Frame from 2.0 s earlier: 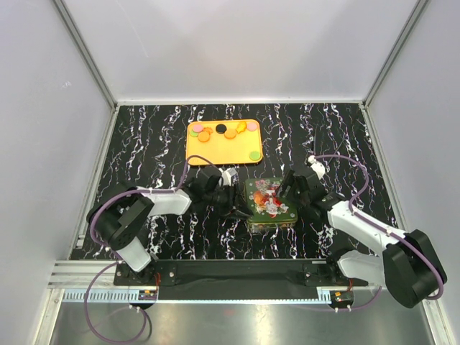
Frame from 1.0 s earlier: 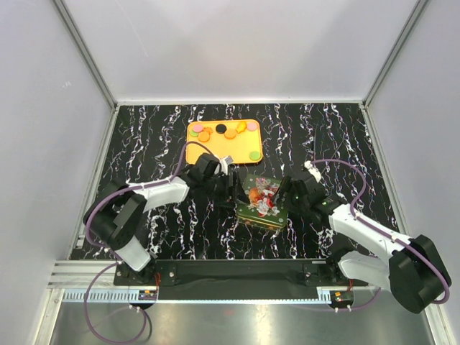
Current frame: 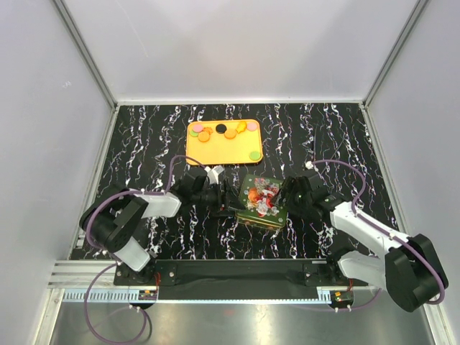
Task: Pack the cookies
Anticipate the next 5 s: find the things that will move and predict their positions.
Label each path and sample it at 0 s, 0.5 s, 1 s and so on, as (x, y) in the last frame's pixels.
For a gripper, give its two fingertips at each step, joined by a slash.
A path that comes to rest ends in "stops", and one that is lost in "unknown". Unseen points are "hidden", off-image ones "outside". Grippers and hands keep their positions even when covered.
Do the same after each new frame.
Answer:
left gripper: (245, 209)/(236, 216) (247, 209)/(240, 216) (249, 209)/(240, 214) (248, 204)/(236, 206) (246, 205)/(234, 205) (244, 206)/(232, 205) (244, 206)/(231, 205) (243, 205)/(231, 204) (244, 203)/(232, 204) (246, 201)/(234, 202) (247, 202)/(230, 202)

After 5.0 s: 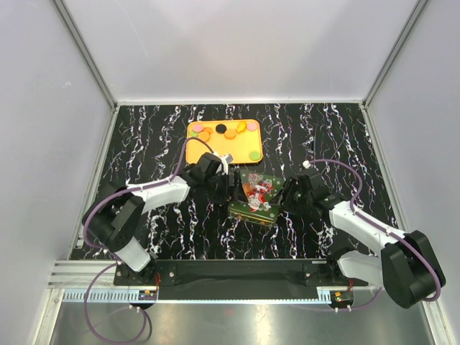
left gripper: (247, 202)/(231, 202) (238, 204)/(224, 208) (239, 205)/(229, 212) (240, 203)/(231, 210) (236, 200)/(228, 207) (225, 196)/(219, 202) (230, 196)/(225, 201) (247, 201)/(241, 203) (247, 204)/(241, 205) (246, 200)/(236, 201) (243, 199)/(229, 200)
right gripper: (270, 202)/(281, 209) (269, 202)/(280, 209) (269, 202)/(280, 209) (269, 199)/(281, 206) (268, 199)/(280, 206) (265, 201)/(277, 208) (264, 202)/(277, 208) (265, 202)/(277, 208) (271, 200)/(282, 207) (272, 192)/(283, 201) (267, 188)/(279, 197)

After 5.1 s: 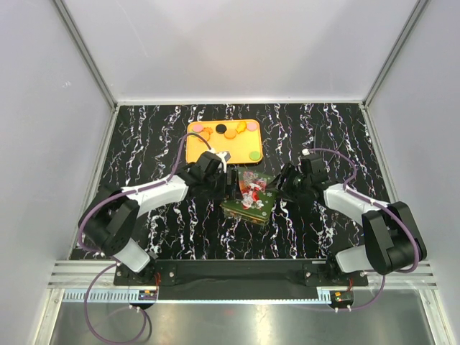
green Christmas cookie tin: (250, 196) (247, 198) (244, 199) (247, 202) (252, 205) (252, 206) (251, 206) (249, 206) (245, 201) stops
left gripper: (242, 199)/(227, 200) (241, 197)/(226, 198) (239, 197)/(224, 198) (241, 200)/(226, 200) (244, 202)/(229, 203) (245, 202)/(230, 203) (245, 203)/(230, 203) (242, 203)/(227, 204) (228, 193)/(216, 199) (226, 199)/(213, 212) (239, 200)/(222, 215)
right gripper: (265, 188)/(277, 196) (263, 189)/(276, 199) (261, 189)/(274, 199) (262, 192)/(275, 204) (263, 203)/(276, 214) (261, 213)/(274, 225) (258, 216)/(270, 230) (256, 215)/(268, 231) (259, 201)/(270, 215) (263, 178)/(276, 188) (255, 182)/(272, 188)

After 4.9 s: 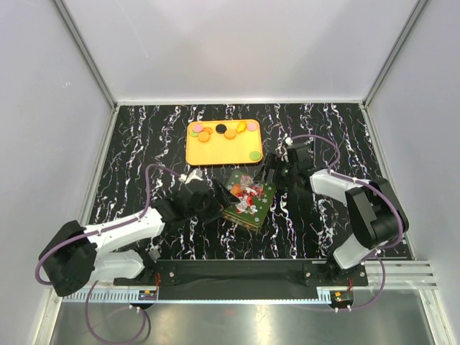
left gripper: (239, 201)/(222, 216) (240, 195)/(223, 208) (243, 197)/(226, 210) (240, 199)/(225, 211) (234, 197)/(222, 208) (235, 196)/(223, 205) (237, 193)/(223, 203) (237, 193)/(223, 204) stops
right gripper: (254, 180)/(271, 186) (259, 189)/(275, 195) (260, 190)/(277, 197) (258, 195)/(276, 201) (256, 202)/(274, 206) (257, 207)/(274, 210) (254, 209)/(273, 211) (253, 206)/(272, 210) stops

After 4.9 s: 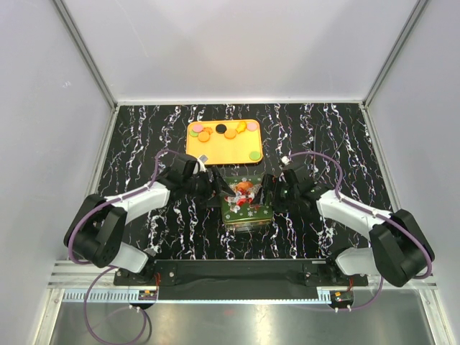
left gripper: (235, 196)/(221, 206) (234, 195)/(218, 203) (234, 195)/(217, 202) (234, 198)/(218, 204) (235, 198)/(218, 204) (236, 198)/(218, 204) (236, 198)/(218, 202) (237, 201)/(220, 204) (241, 206)/(225, 210) (241, 199)/(224, 203) (238, 179)/(223, 184)
right gripper: (252, 203)/(272, 208) (254, 204)/(272, 211) (256, 206)/(271, 215) (257, 208)/(272, 216) (256, 207)/(270, 217) (256, 208)/(269, 218) (255, 211)/(267, 220) (255, 207)/(267, 218) (258, 194)/(273, 203) (262, 190)/(278, 198) (266, 187)/(280, 192)

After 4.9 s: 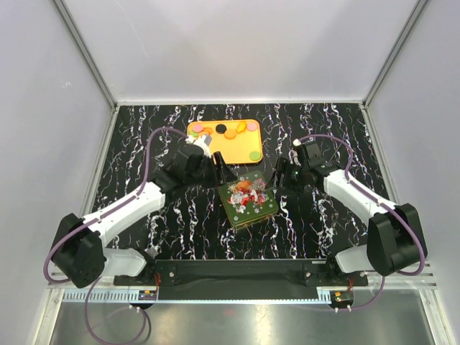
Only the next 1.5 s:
left gripper: (236, 179)/(221, 185) (246, 177)/(237, 178) (246, 179)/(236, 182) (233, 170)/(219, 177)

